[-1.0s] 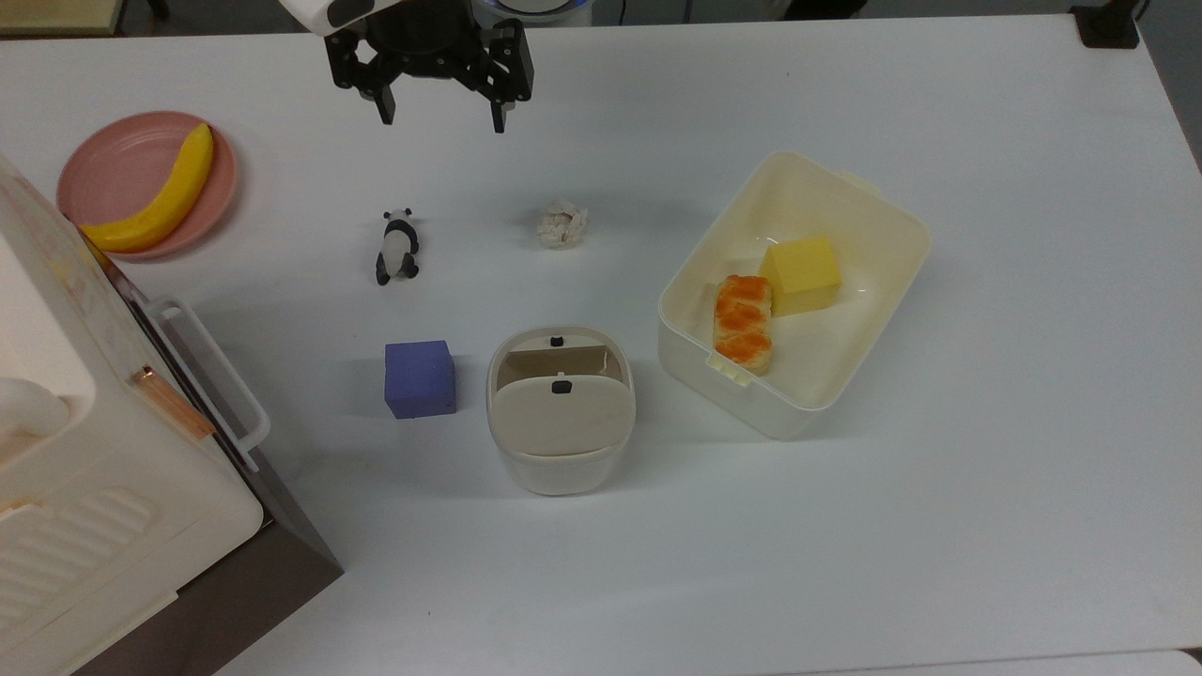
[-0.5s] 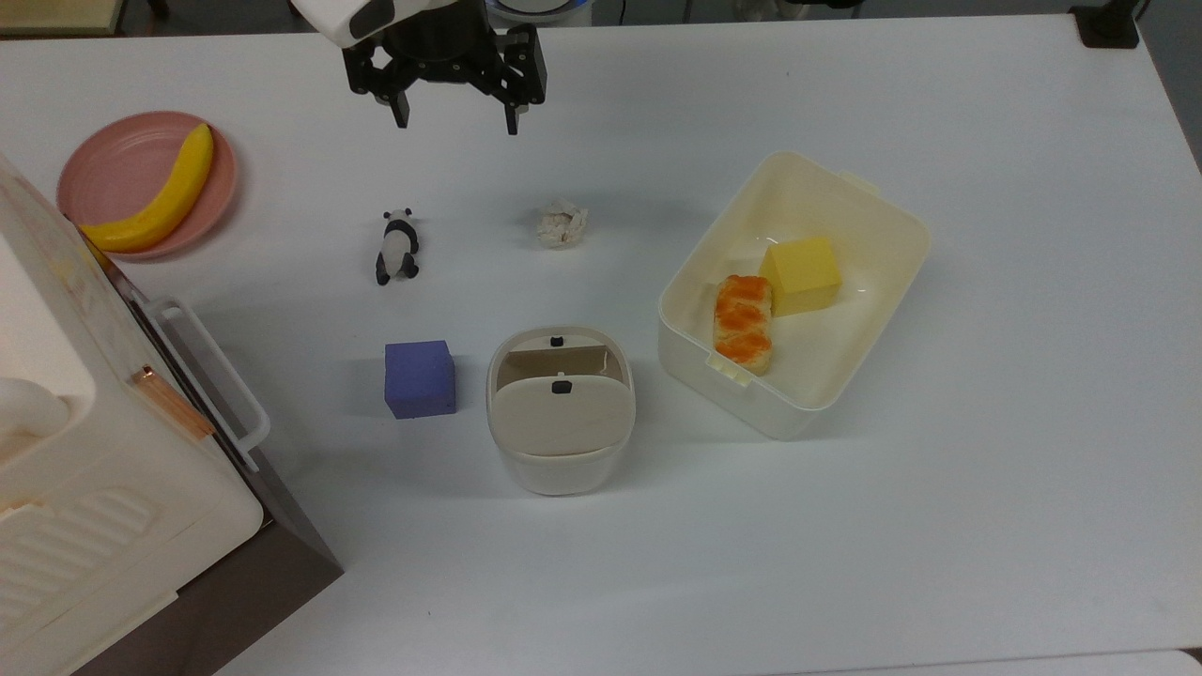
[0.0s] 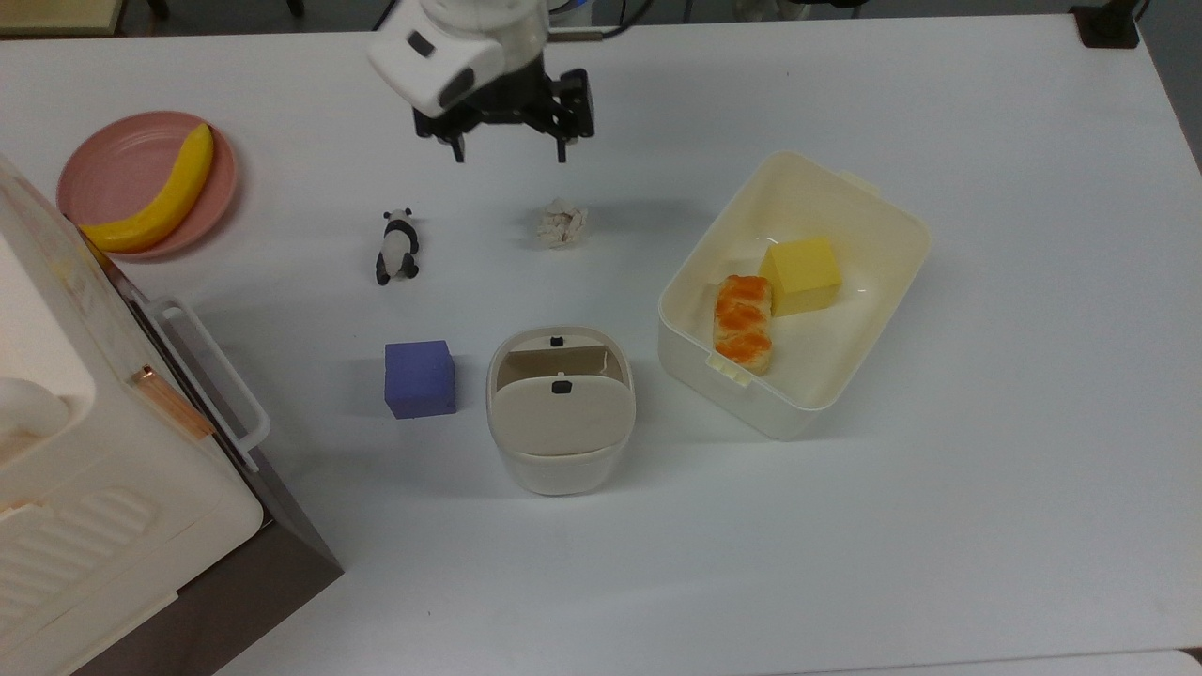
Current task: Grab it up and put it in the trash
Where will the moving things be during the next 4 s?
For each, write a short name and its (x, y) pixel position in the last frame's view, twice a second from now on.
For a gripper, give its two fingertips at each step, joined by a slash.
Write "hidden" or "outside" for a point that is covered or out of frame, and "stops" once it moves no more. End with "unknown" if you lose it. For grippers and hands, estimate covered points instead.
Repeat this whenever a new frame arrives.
crumpled white paper ball: (562, 223) (562, 223) (562, 223) (563, 223) (565, 234) (554, 268) (547, 299) hidden hidden
black robot gripper: (460, 161)/(562, 161) (502, 196)/(593, 187) (520, 215)/(604, 204) (537, 224)/(593, 220) (553, 233)/(580, 236) (542, 268)/(569, 272) (521, 324)/(573, 331) (486, 300)/(581, 315) (456, 186)/(562, 210)

